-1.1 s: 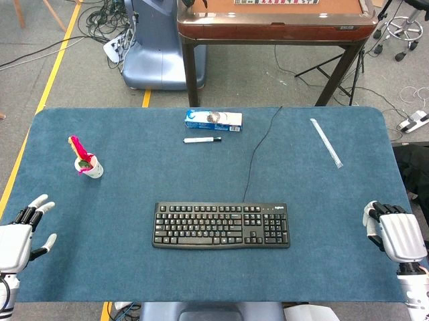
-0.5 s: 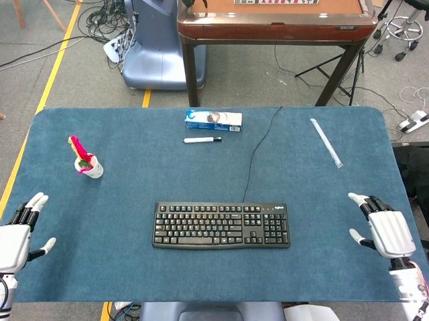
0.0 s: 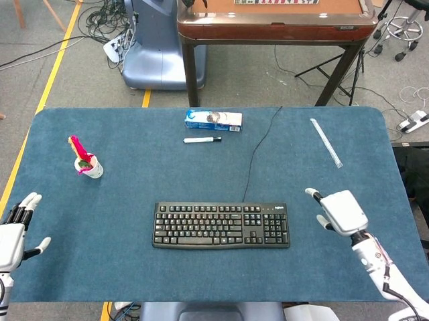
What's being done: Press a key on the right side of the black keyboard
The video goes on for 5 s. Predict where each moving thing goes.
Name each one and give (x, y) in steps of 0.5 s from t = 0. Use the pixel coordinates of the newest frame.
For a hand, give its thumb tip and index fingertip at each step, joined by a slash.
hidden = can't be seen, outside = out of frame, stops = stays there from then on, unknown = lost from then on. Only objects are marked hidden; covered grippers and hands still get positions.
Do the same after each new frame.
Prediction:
left hand: (49, 238)/(41, 196) (45, 236)/(36, 195) (44, 236)/(35, 195) (44, 237)/(34, 195) (44, 237)/(35, 195) (44, 237)/(35, 195) (44, 237)/(35, 196) (47, 238)/(38, 197) (54, 239)/(47, 197) (60, 240)/(56, 198) (62, 241)/(59, 199)
right hand: (318, 216)/(306, 191) (287, 217)/(275, 205) (266, 231)/(254, 223) (265, 241)/(252, 233) (264, 244)/(251, 238) (265, 244)/(253, 238) (266, 244)/(254, 238) (279, 240)/(265, 229) (322, 232)/(312, 213) (361, 227)/(358, 208) (375, 227)/(373, 208)

